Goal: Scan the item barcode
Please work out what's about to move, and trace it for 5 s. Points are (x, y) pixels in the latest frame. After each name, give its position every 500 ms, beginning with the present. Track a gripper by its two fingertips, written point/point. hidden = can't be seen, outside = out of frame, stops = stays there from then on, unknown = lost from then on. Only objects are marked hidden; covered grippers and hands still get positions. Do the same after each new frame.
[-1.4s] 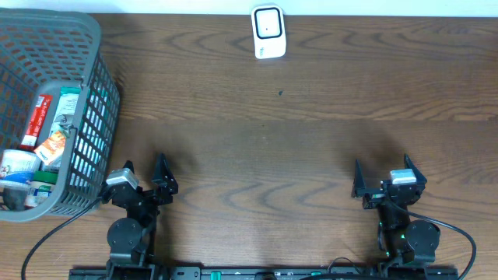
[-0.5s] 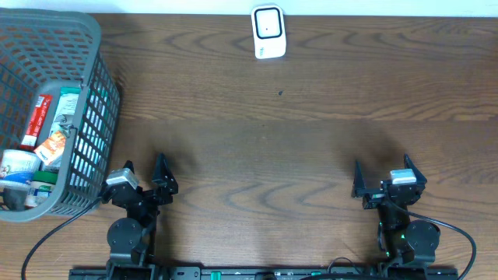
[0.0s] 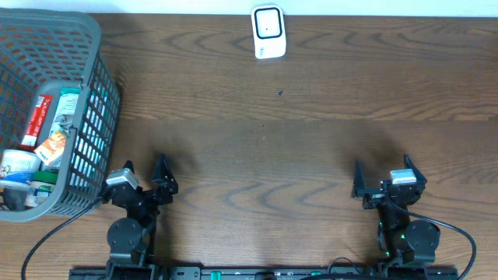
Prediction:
robot's left gripper: (132, 161)/(162, 155) (132, 161)/(162, 155) (132, 161)/(162, 155) (132, 161)/(162, 155) (132, 161)/(162, 155) (132, 161)/(162, 155) (132, 161)/(162, 155) (132, 161)/(162, 155) (132, 162)/(163, 156) (124, 171)/(157, 162) (132, 163)/(165, 154)

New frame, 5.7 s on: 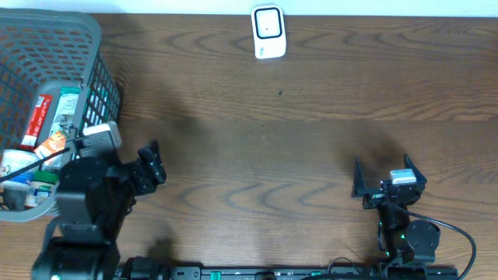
robot's left gripper: (118, 147)/(155, 139) (99, 132)/(152, 128) (87, 146)/(137, 131) (59, 142)/(113, 118) (41, 146)/(89, 114) (12, 151)/(44, 107) (35, 128)/(43, 117) (26, 109)/(29, 105) outside/(6, 97) outside/(9, 107) outside/(19, 106)

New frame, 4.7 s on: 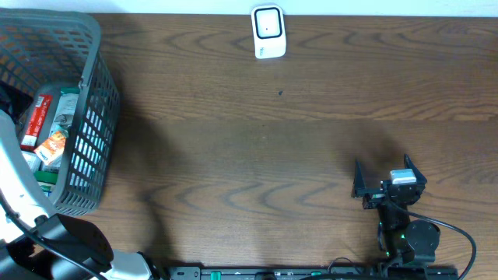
robot's left gripper: outside/(12, 106) outside/(21, 105) outside/(15, 98) outside/(11, 88) (2, 114)/(29, 82) (4, 115)/(31, 83) (6, 116)/(31, 83) (9, 120)/(34, 87) (11, 123)/(36, 90) (12, 125)/(38, 93) (32, 150)/(57, 120)

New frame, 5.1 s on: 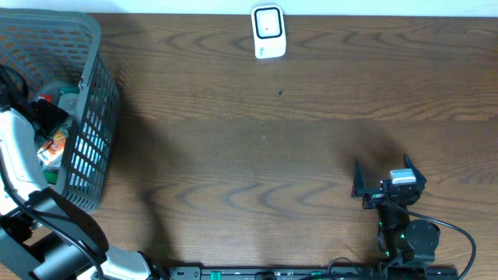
small orange tissue pack: (51, 147) (53, 149) (54, 151) (57, 159) hidden hidden hidden hidden (119, 65) (240, 97) (283, 124)
robot's left gripper: (33, 153)/(57, 122) (39, 156)/(60, 126) (49, 154)/(62, 136) (24, 135)/(35, 118) (48, 165)/(62, 145) (58, 169)/(67, 153) (59, 161)/(60, 158) (29, 128)/(30, 126) (76, 62)/(78, 60) (253, 98)/(255, 98) (302, 128)/(304, 128)

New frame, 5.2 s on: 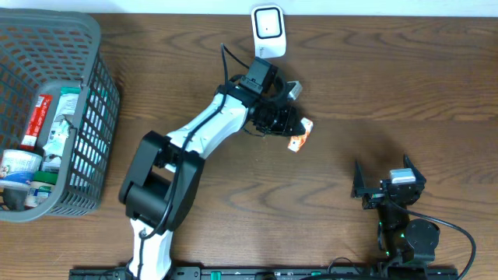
small orange tissue pack: (300, 135) (309, 143) (310, 140) (312, 142) (320, 149) stops
robot's left gripper: (301, 131)/(303, 131) (310, 140)/(311, 140) (313, 138)/(314, 138) (309, 136)/(314, 138) (303, 132)/(320, 137) (281, 107)/(302, 112) (109, 52)/(139, 38) (14, 126)/(31, 96) (50, 144)/(66, 120) (60, 152)/(76, 129) (63, 156)/(81, 131)

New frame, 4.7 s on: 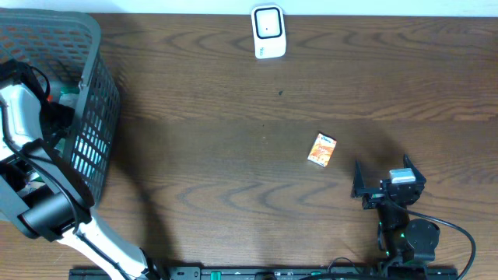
light teal wipes packet: (75, 141) (75, 141) (53, 120) (26, 95) (157, 103) (253, 125) (282, 150) stops
robot's left gripper: (61, 153)/(78, 129) (68, 159)/(85, 136) (68, 145)/(74, 136) outside (121, 69)/(132, 62) (258, 127)/(269, 127) (279, 148)/(290, 150) (270, 138)/(297, 144) (284, 130)/(285, 131) (286, 148)/(287, 148) (288, 146)/(289, 146)

